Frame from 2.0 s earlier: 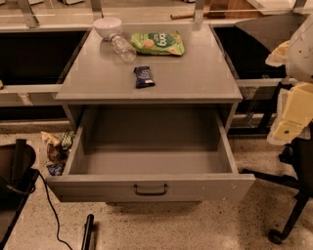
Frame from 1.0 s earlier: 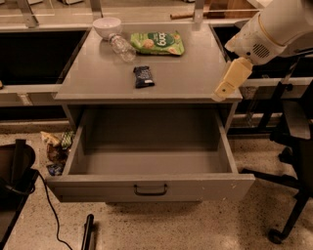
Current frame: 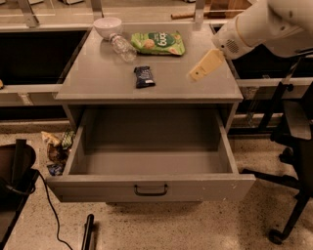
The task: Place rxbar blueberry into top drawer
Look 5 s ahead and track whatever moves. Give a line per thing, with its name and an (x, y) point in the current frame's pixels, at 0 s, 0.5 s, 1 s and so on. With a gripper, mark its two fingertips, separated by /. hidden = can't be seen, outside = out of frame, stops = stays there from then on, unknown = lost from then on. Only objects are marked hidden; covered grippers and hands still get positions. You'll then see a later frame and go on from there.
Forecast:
dark blue rxbar snack bar: (144, 77) (144, 77) (144, 77) (144, 77) (144, 77) (144, 77) (144, 77) (145, 77) (150, 76) (156, 71) (158, 64)
robot gripper: (190, 79)/(213, 41) (162, 70)/(188, 40) (157, 69)/(184, 41) (141, 63)/(176, 50) (129, 64)/(172, 53) (121, 68)/(169, 60) (120, 76)/(168, 70) (131, 79)/(170, 72) (141, 79)/(168, 72) (148, 75)/(163, 69) (150, 70)/(164, 64)

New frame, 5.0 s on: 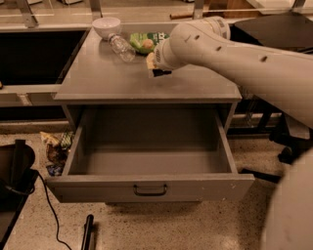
dark blue rxbar snack bar: (158, 64) (157, 53) (157, 51) (156, 57) (146, 75) (136, 93) (137, 102) (143, 128) (145, 137) (142, 140) (140, 142)
robot gripper: (150, 70)/(164, 64) (150, 56)/(163, 51) (150, 54)/(162, 49) (149, 60)/(161, 54) (139, 80)/(151, 72) (130, 98)/(141, 89) (132, 108)/(142, 98) (137, 134)/(147, 125) (138, 143)/(149, 134) (136, 145)/(147, 136) (134, 146)/(145, 137)

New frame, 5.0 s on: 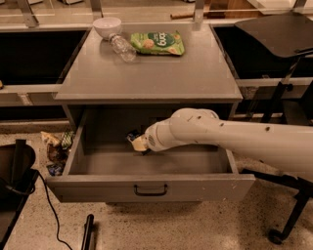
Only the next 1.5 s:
dark blue rxbar snack bar: (140, 142) (133, 142) (131, 150) (132, 156)
robot gripper: (134, 146)/(145, 137) (126, 146)/(139, 136) (121, 150)/(143, 133) (117, 154)/(147, 130)

